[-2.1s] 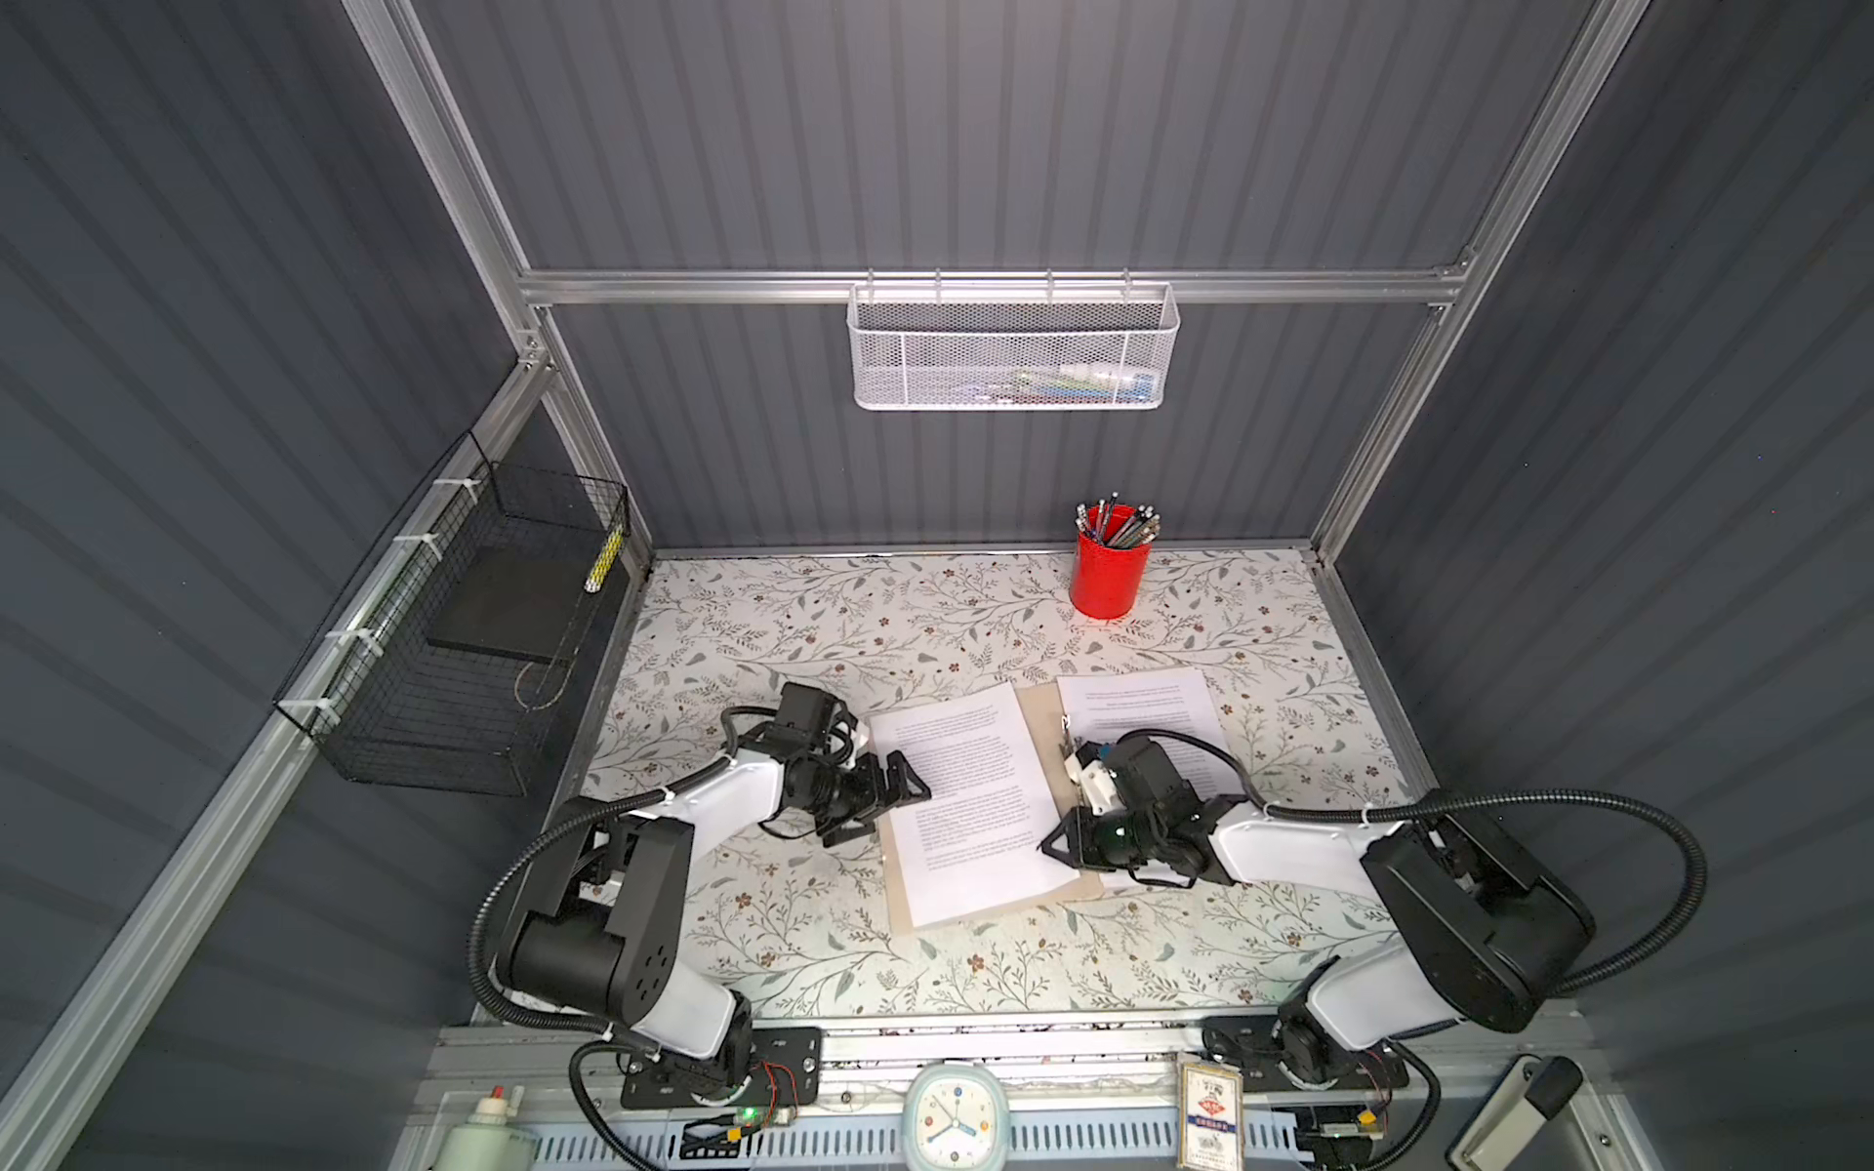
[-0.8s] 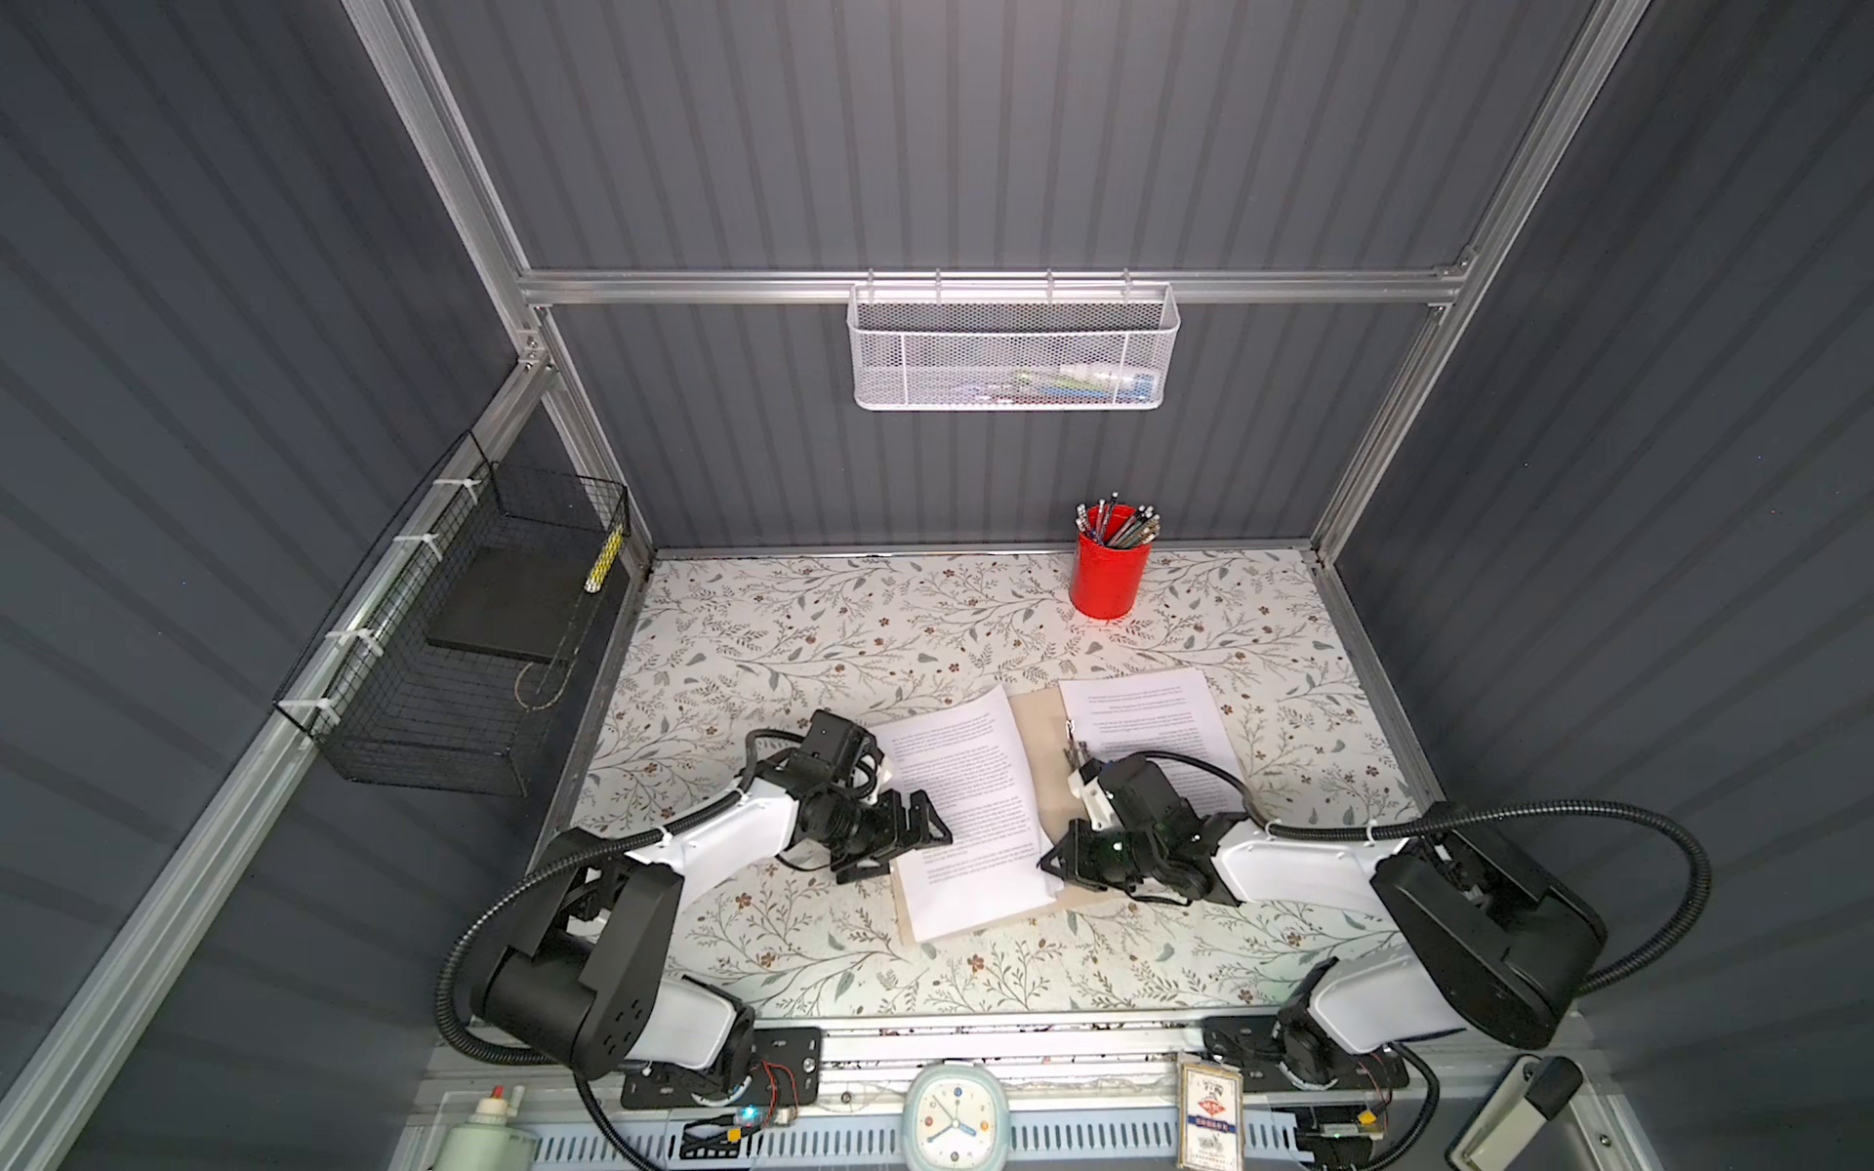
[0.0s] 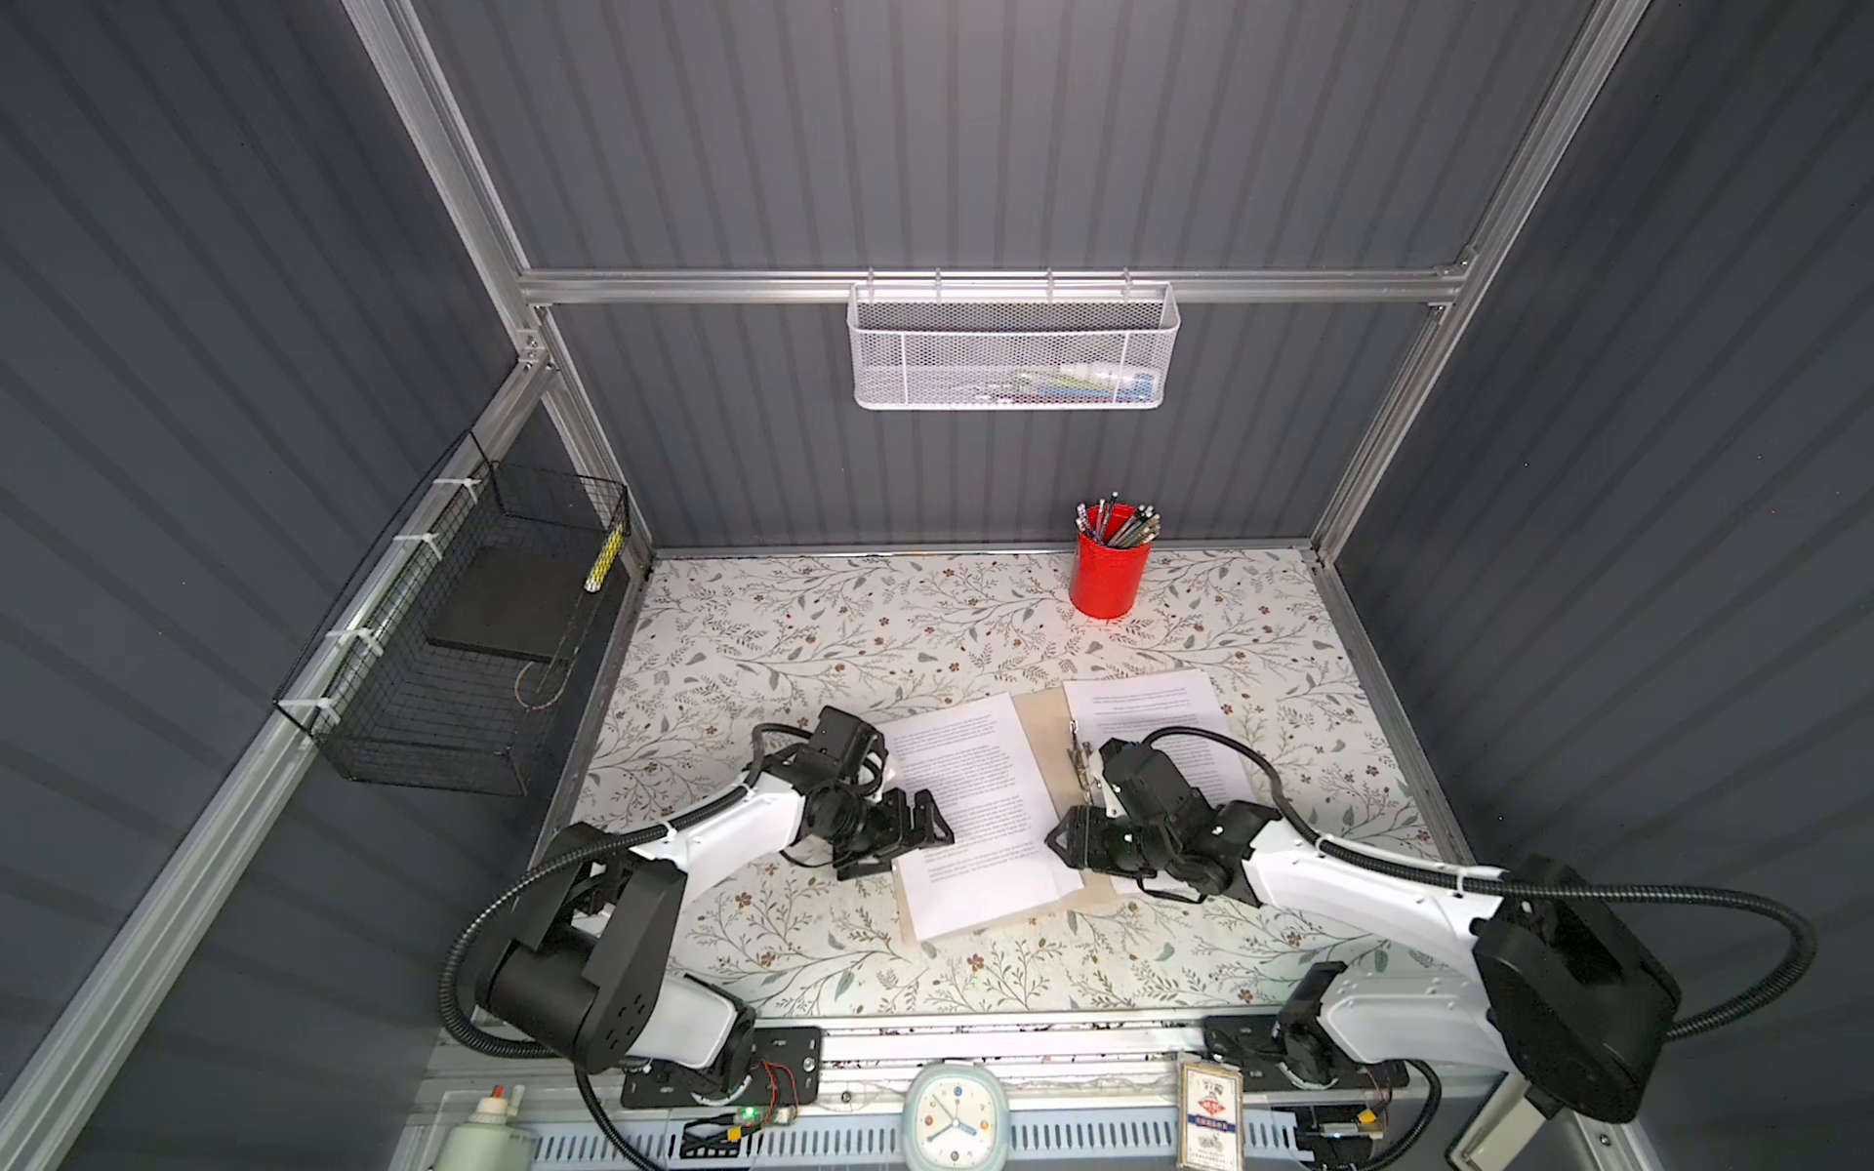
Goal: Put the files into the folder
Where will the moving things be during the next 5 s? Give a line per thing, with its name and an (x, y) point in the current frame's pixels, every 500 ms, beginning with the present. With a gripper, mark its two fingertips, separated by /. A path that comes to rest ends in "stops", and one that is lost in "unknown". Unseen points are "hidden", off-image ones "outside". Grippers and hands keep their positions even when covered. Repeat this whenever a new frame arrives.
robot's left gripper: (892, 863)/(950, 839) (896, 755)/(960, 743) (951, 775)/(1010, 760) (943, 769)/(1001, 752) (943, 764)/(1000, 749) (944, 762)/(1000, 748) (944, 762)/(1000, 748) (943, 762)/(1000, 747) stops
robot's right gripper: (1047, 842)/(1079, 848) (1117, 746)/(1155, 753) (1049, 700)/(1075, 707) (1057, 759)/(1077, 763) (1093, 761)/(1108, 773) (1088, 768)/(1095, 777) (1087, 777)/(1090, 780) (1083, 781)/(1088, 789) (1086, 790)/(1086, 791) (1084, 804)/(1084, 804) (1077, 816)/(1077, 816)

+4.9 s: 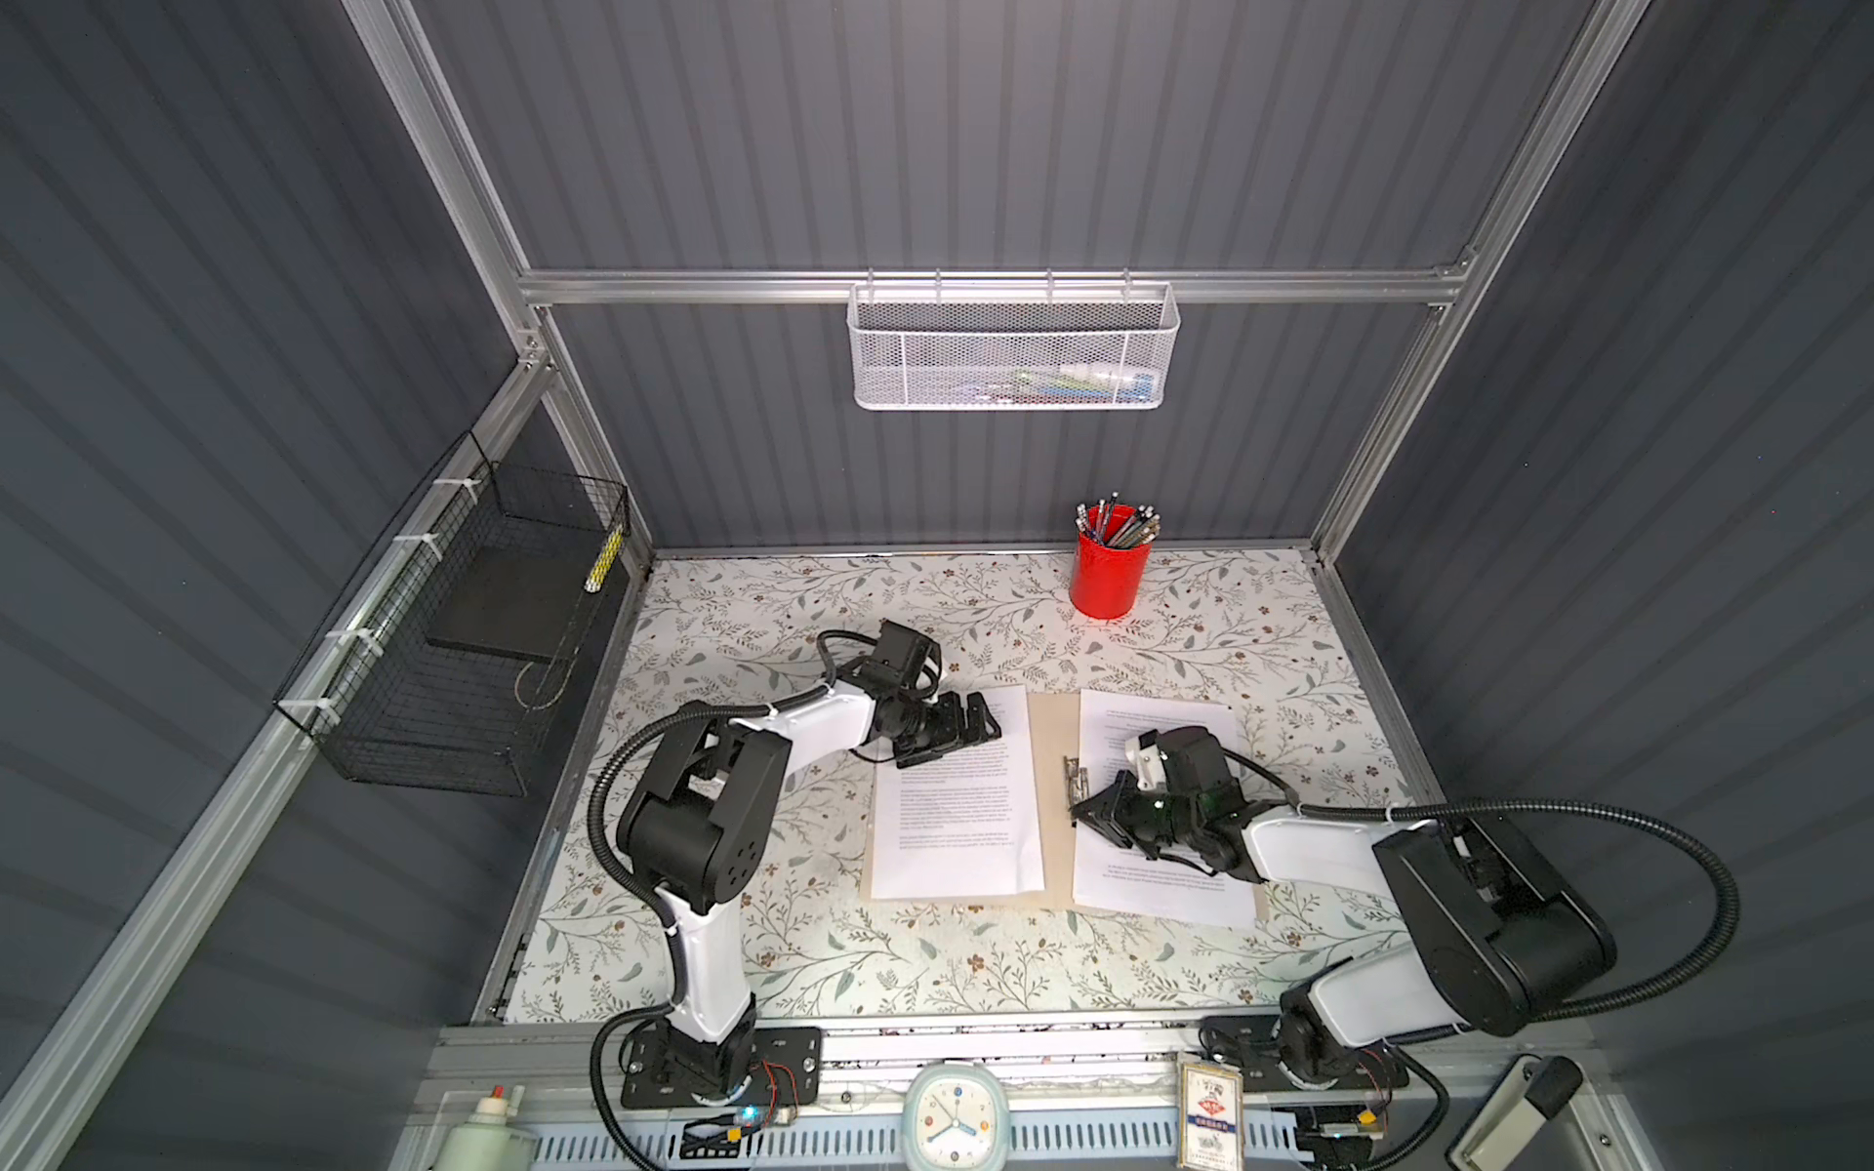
white printed sheet: (1162, 808) (1162, 810) (1159, 804) (1148, 793) (1140, 804) (1139, 808) (1135, 801) stops
robot's left gripper: (939, 753)/(994, 735) (940, 750)/(994, 732) (938, 745)/(992, 727) (931, 736)/(984, 719) (927, 741)/(981, 724) (838, 752)/(896, 726) (840, 794)/(897, 770) (863, 772)/(912, 743) (981, 696)/(1026, 687) (871, 738)/(929, 713) (838, 806)/(895, 778)
robot's right gripper: (1078, 816)/(1078, 816) (1088, 812)/(1088, 812) (1079, 814)/(1079, 814) (1067, 807)/(1067, 807) (1041, 811)/(1072, 818) (1132, 769)/(1185, 792) (1174, 784)/(1220, 829) (1166, 763)/(1209, 807) (1136, 764)/(1181, 805) (1191, 748)/(1233, 797) (1183, 748)/(1222, 799)

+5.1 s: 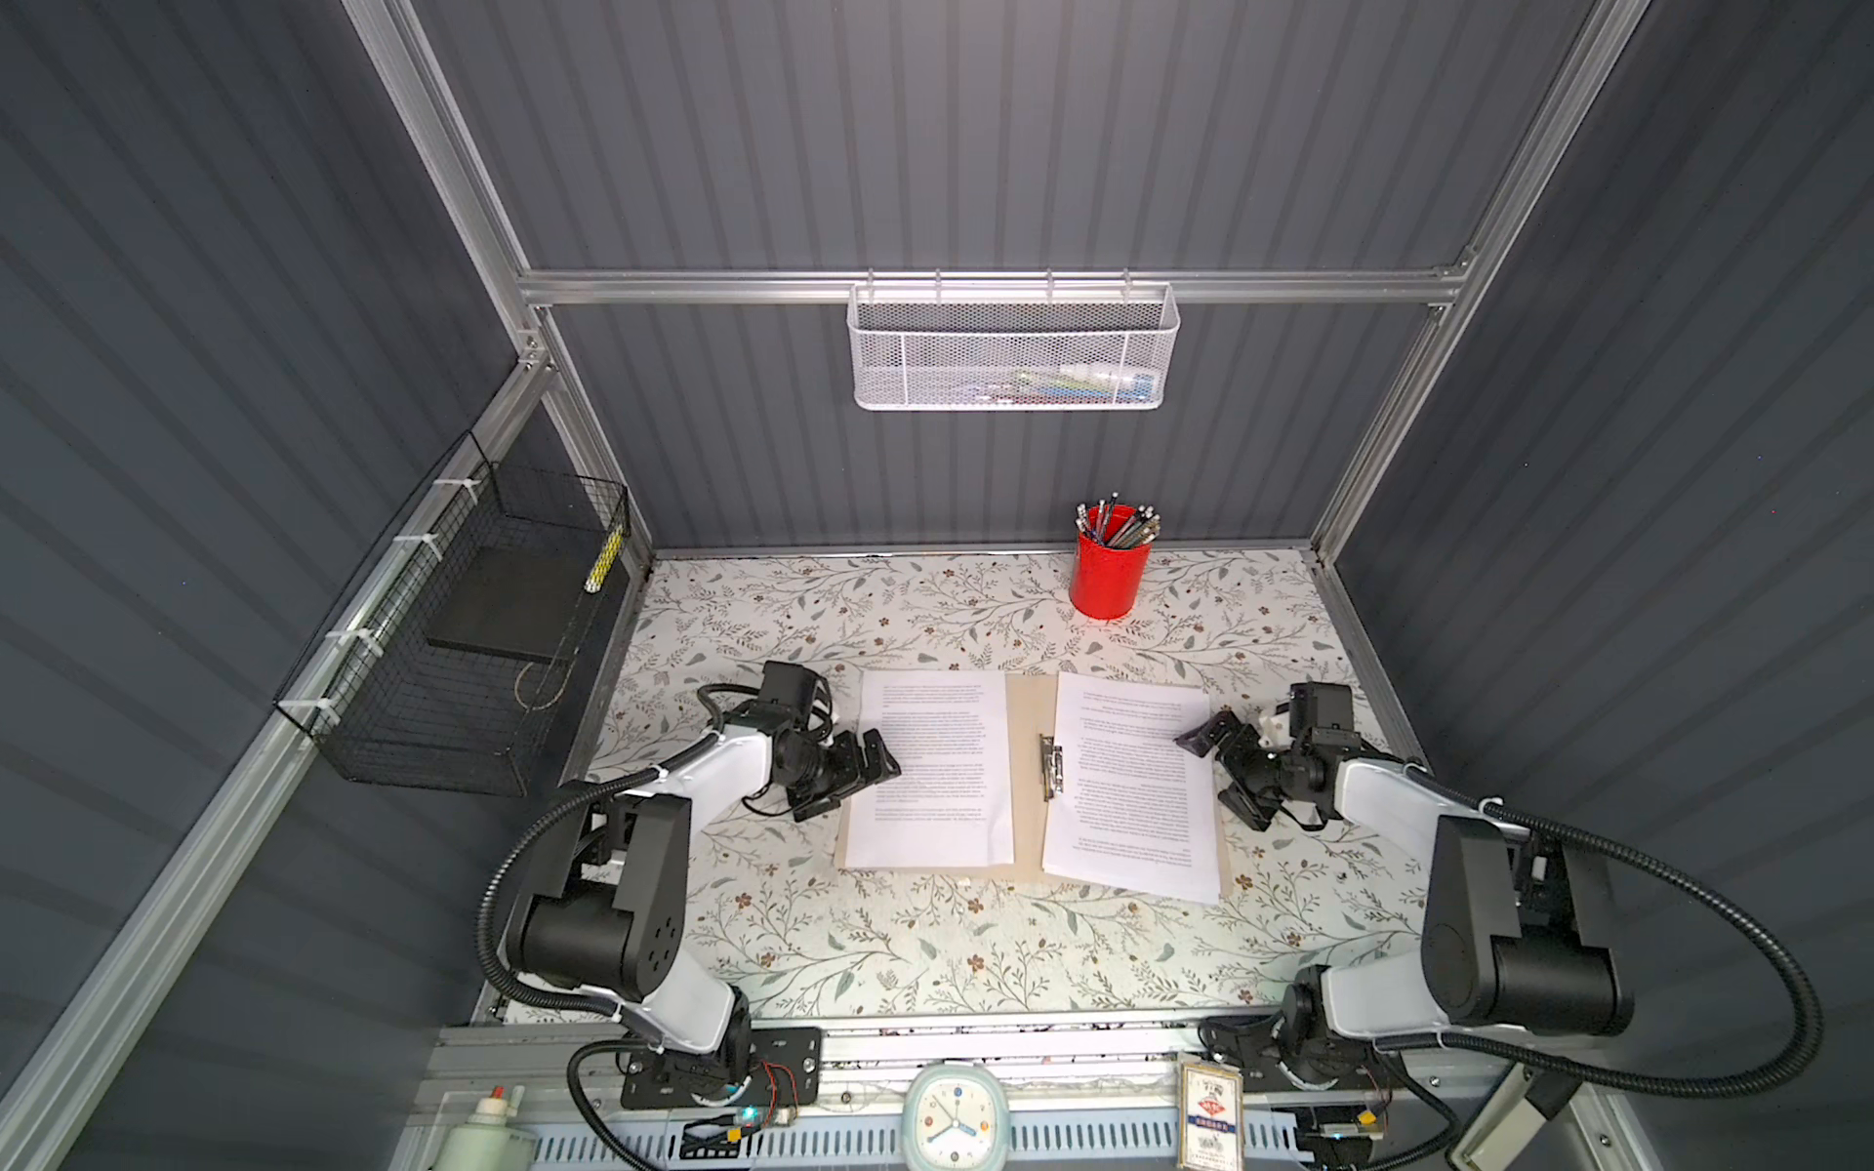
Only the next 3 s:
tan cardboard folder: (1031, 779) (1024, 758) (1017, 741) (1028, 749) stops
white printed sheet: (1133, 787) (1122, 771) (1061, 767) hidden hidden hidden hidden
robot's left gripper: (841, 802)/(898, 775) (866, 778)/(911, 744) (957, 710)/(996, 696) (1028, 734)/(1079, 727) (712, 749)/(783, 724) (703, 738)/(771, 725) (705, 727)/(773, 714)
robot's right gripper: (1181, 744)/(1219, 795) (1178, 730)/(1219, 777) (1086, 735)/(1129, 773) (1231, 655)/(1280, 697) (1242, 730)/(1306, 755) (1220, 700)/(1287, 710) (1217, 690)/(1284, 695)

